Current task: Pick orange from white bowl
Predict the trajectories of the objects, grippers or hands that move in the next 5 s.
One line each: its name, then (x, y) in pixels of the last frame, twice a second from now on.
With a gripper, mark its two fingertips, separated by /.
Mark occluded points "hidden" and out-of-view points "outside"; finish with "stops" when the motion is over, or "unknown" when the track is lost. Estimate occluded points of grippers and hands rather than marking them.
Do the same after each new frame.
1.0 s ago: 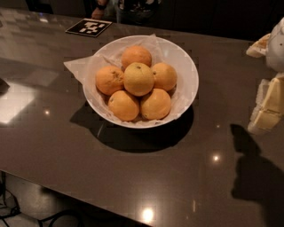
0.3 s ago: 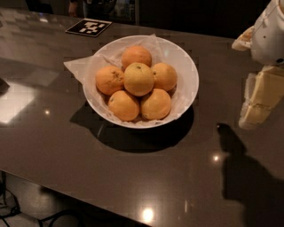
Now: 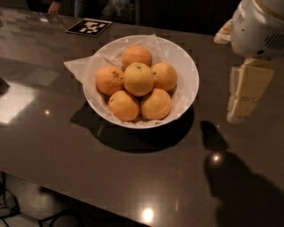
robot gripper: (233, 120)/(216, 41) (227, 117)/(211, 37) (205, 109)/(191, 34) (174, 99)/(165, 30) (152, 94)/(147, 33) (144, 93)/(142, 37) (139, 94)/(139, 42) (138, 96)/(138, 46) (138, 99)/(138, 53) (138, 97)/(139, 62) (138, 96)/(139, 65)

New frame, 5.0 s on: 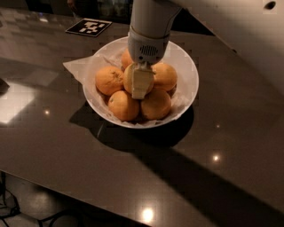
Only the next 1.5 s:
yellowish orange: (138, 78) (140, 72) (149, 66) (155, 70)
robot gripper: (138, 96)/(139, 65) (139, 91)/(141, 58) (147, 89)/(146, 50) (152, 96)/(150, 52)

